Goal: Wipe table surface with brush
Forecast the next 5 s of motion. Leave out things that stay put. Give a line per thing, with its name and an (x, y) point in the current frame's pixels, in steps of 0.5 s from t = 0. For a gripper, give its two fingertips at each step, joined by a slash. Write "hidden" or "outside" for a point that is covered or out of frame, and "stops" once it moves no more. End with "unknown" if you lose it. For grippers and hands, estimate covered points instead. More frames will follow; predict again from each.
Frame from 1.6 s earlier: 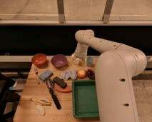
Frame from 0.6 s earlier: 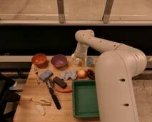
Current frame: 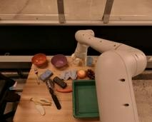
robot's right gripper: (74, 63)/(87, 67) (72, 62)/(86, 66) (64, 64)/(78, 66) (51, 74)/(66, 71) (50, 74)/(66, 71) (45, 80)/(61, 77) (42, 85)/(58, 82) (43, 89)/(58, 87) (43, 89)/(58, 86) (47, 86)/(62, 83) (45, 85)/(60, 83)

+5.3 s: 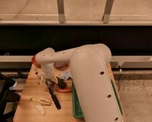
robot's right gripper: (44, 85)/(59, 82) (42, 86)/(57, 84) (46, 87)/(54, 86) (51, 86)/(52, 86) (54, 86)/(55, 86) (55, 86)/(56, 86) (55, 86)/(56, 86) (55, 86)/(56, 86) (55, 86)/(56, 86) (54, 82)/(55, 82) (53, 82)/(54, 82)

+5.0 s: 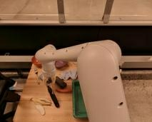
black-handled brush: (52, 93) (54, 96) (55, 99) (55, 95) (53, 94) (54, 95) (58, 97) (52, 96) (52, 98) (57, 98) (52, 94)
robot's right gripper: (53, 82)/(54, 82) (53, 91)/(54, 91) (53, 92)/(54, 92) (55, 86)/(56, 86) (51, 86)/(52, 85) (50, 92)/(51, 92) (56, 92)/(57, 91) (48, 88)/(49, 87) (47, 91)/(48, 91) (55, 91)/(56, 91) (50, 87)/(51, 87)

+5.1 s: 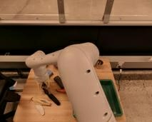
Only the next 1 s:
black-handled brush: (50, 94) (55, 94) (61, 94)
robot's right gripper: (47, 87)/(48, 87) (48, 88)/(49, 88) (59, 88)/(60, 88)

